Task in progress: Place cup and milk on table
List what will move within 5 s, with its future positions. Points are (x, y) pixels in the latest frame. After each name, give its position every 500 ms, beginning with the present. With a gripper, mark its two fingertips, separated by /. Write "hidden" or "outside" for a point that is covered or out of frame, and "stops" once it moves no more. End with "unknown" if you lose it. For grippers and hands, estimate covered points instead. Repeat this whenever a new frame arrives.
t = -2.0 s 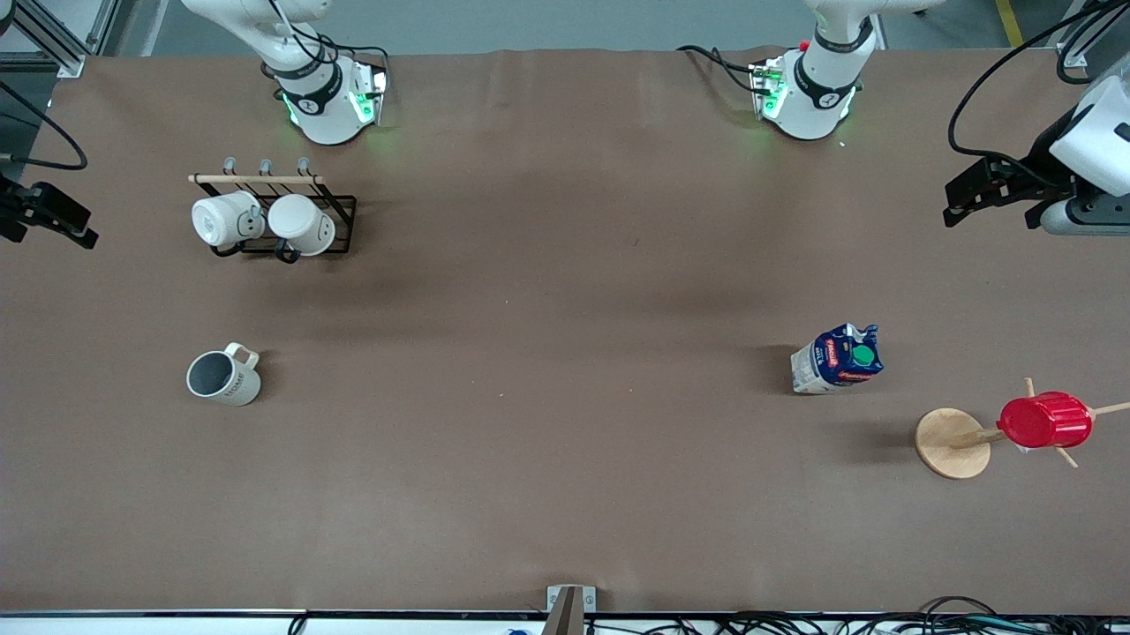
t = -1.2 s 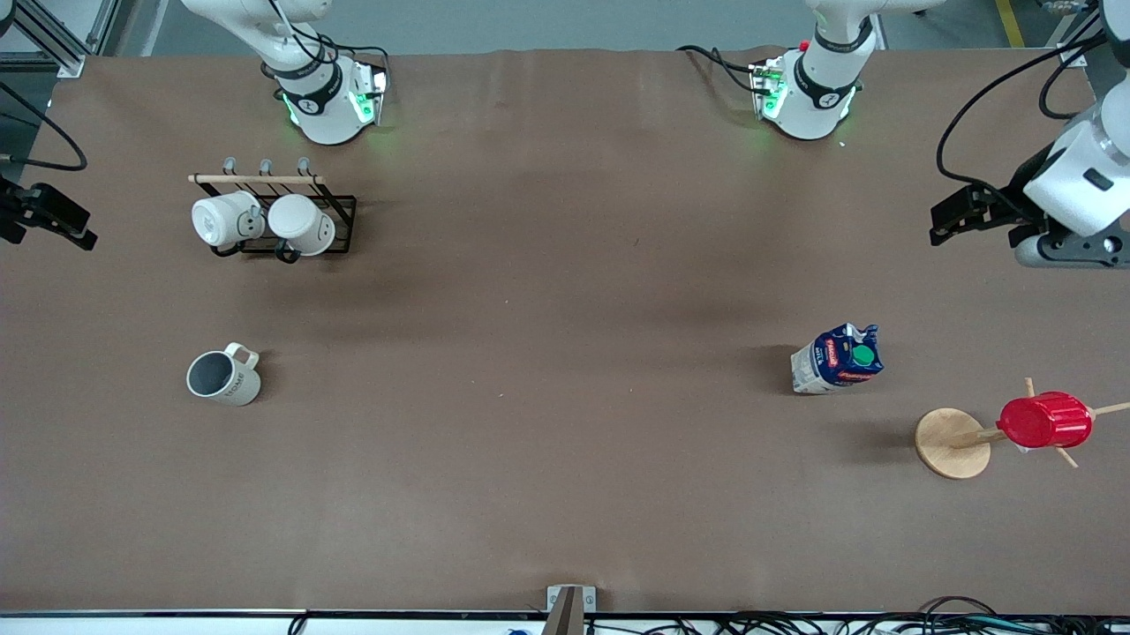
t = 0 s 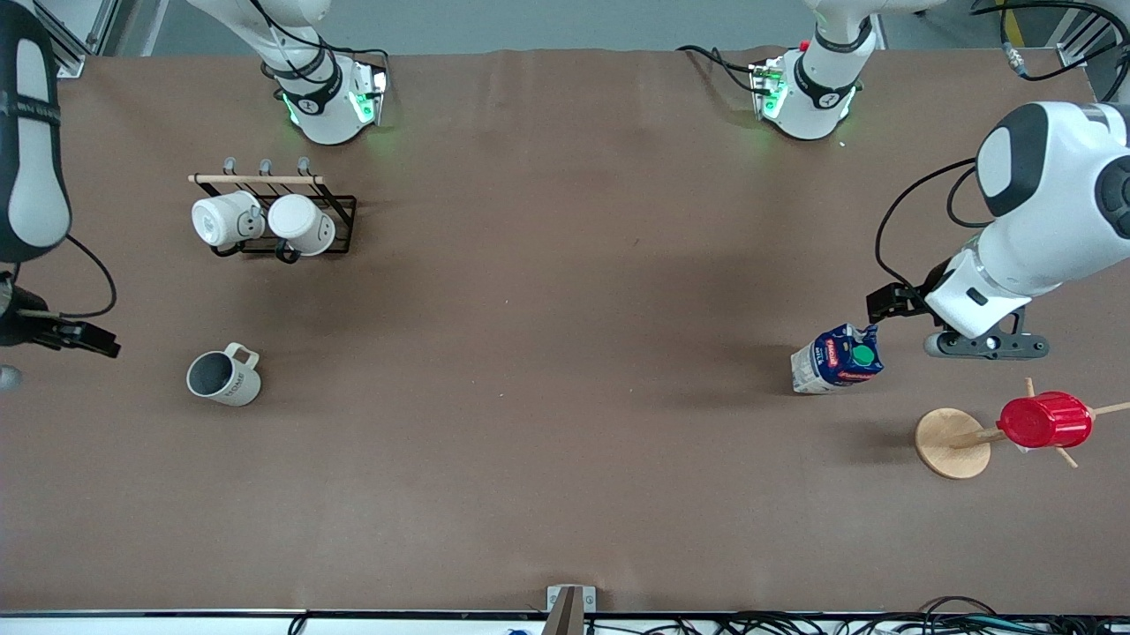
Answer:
white mug with grey inside: (224, 376) (224, 376) (224, 376) (224, 376) (251, 379) (288, 383) (378, 378) (489, 369) (542, 350) (554, 346) (554, 346)
blue and white milk carton: (837, 360) (837, 360) (837, 360) (837, 360) (837, 360) (837, 360) (837, 360) (837, 360) (837, 360) (826, 361) (795, 358)
robot's left gripper: (874, 318)/(933, 320) (858, 321)/(914, 323) (850, 339)/(905, 339) (838, 353)/(891, 353) (835, 353)/(887, 353) (833, 353)/(881, 354) (835, 354)/(877, 354) (841, 355)/(865, 355) (843, 355)/(865, 355) (833, 355)/(855, 356) (807, 351)/(830, 350)
robot's right gripper: (60, 344)/(112, 351) (115, 376)/(161, 382) (153, 374)/(197, 378) (185, 374)/(206, 375) (202, 377)/(204, 377) (238, 382)/(241, 383) (358, 381)/(360, 381) (466, 362)/(468, 363) (522, 346)/(525, 346) (521, 337)/(544, 341) (400, 347)/(451, 367)

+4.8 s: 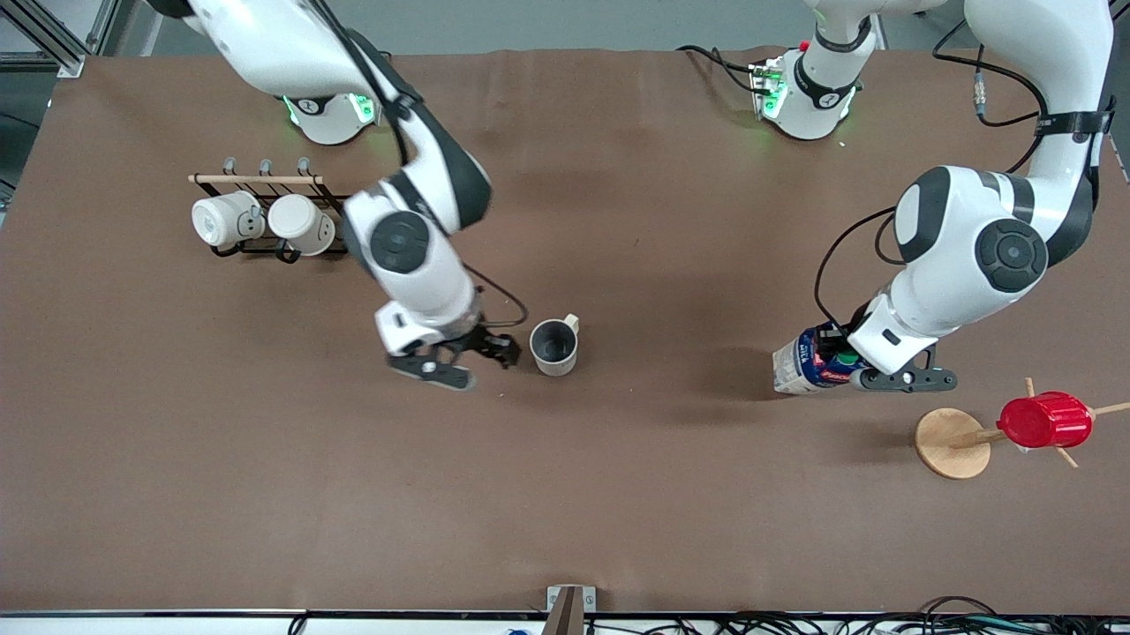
blue and white milk carton: (816, 362) (761, 351) (690, 352) (632, 339) (610, 333) stops
robot's left gripper: (822, 354)/(845, 354) (766, 341)/(789, 340) (688, 342)/(711, 340) (625, 325)/(647, 324) (612, 325)/(633, 323) (602, 326)/(623, 324) (587, 329)/(631, 326) (654, 355)/(712, 351) (805, 334)/(874, 338) (860, 296)/(933, 299) (922, 258)/(996, 264)
robot's right gripper: (460, 349)/(505, 362) (269, 319)/(323, 346) (89, 271)/(153, 296) outside/(40, 212) outside/(56, 211) outside/(68, 226) outside/(71, 231) outside/(72, 232) outside/(73, 233) (9, 234)/(89, 237) (1, 234)/(81, 238)

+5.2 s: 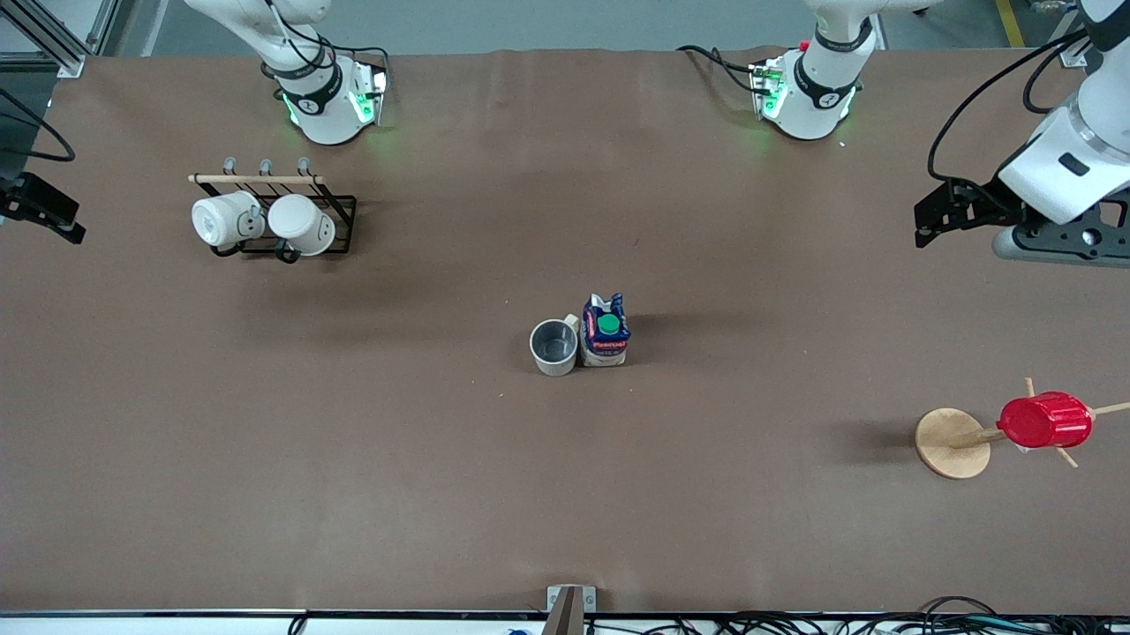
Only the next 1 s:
robot's left gripper: (920, 242)/(996, 248) (928, 233)/(1004, 239) (938, 224)/(1015, 229)
robot's right gripper: outside/(79, 238) outside/(60, 243) outside/(50, 232)

